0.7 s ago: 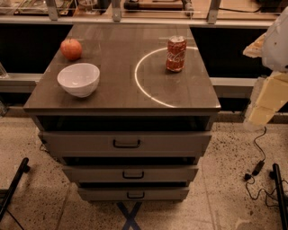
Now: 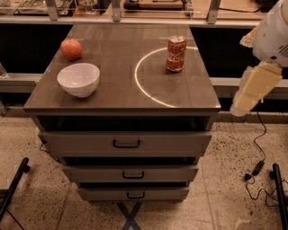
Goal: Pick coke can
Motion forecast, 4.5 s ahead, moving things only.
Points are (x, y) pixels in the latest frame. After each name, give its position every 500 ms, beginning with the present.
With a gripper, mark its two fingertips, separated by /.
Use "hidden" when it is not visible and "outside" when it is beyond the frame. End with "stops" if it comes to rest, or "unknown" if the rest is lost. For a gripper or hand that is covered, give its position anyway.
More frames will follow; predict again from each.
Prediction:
red coke can: (176, 54) (176, 54) (176, 54) (176, 54) (176, 54) (176, 54) (176, 54) (176, 53) (174, 43) (173, 35)
robot gripper: (235, 112)/(241, 43) (212, 75)/(233, 15) (189, 52)/(219, 3) (170, 43)/(204, 3) (160, 45)/(191, 13) (159, 50)/(183, 25) (162, 53)/(174, 38) (165, 49)/(172, 39) (164, 40)/(171, 29) (162, 33)/(170, 19)

